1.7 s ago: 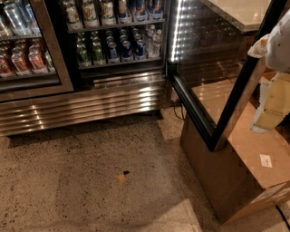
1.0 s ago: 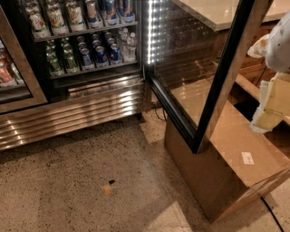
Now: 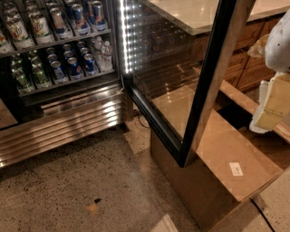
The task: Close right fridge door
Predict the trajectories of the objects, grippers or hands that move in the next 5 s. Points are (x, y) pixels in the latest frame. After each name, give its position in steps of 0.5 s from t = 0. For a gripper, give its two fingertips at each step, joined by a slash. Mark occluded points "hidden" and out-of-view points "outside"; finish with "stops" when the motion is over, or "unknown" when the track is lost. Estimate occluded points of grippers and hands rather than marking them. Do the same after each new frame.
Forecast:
glass fridge door with steel frame: (180, 66) (173, 69) (170, 69) (170, 69) (170, 69) (170, 69) (170, 69) (170, 69) (171, 71) (173, 73) (173, 74)
robot gripper with yellow fingers: (255, 130)/(249, 53) (255, 130)/(249, 53) (252, 128)/(247, 55) (246, 122)/(243, 55) (239, 110)/(237, 52) (232, 98)/(232, 49) (225, 84)/(228, 40) (221, 89)/(225, 49) (221, 84)/(224, 54) (222, 75)/(223, 58) (217, 71)/(217, 63)

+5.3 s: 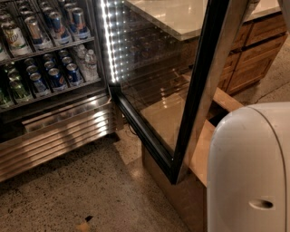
glass fridge door with steel frame: (172, 74) (171, 77) (169, 86) (148, 76) (182, 64) (208, 63) (217, 63) (217, 64) (217, 64) (224, 66) (225, 68)
robot gripper with yellow fingers: (212, 70)/(212, 66) (206, 70)/(206, 66) (198, 70)/(197, 67) (195, 70)/(194, 67) (200, 71)/(199, 68) (199, 71)/(198, 68) (199, 68)/(198, 65) (200, 65)/(199, 62) (201, 61)/(200, 58) stops

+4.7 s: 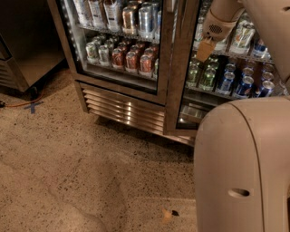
glass fridge door with steel frame: (231, 67) (223, 69) (224, 72) (229, 75) (235, 79) stops
robot gripper with yellow fingers: (201, 61)/(199, 58) (202, 62)/(200, 59) (201, 61)/(199, 58) (199, 60)/(197, 58) (198, 60)/(196, 57) (205, 64)/(203, 61) (212, 68)/(210, 64) (221, 71)/(219, 67) (233, 95)/(231, 91) (240, 118)/(240, 111) (238, 121)/(242, 106)

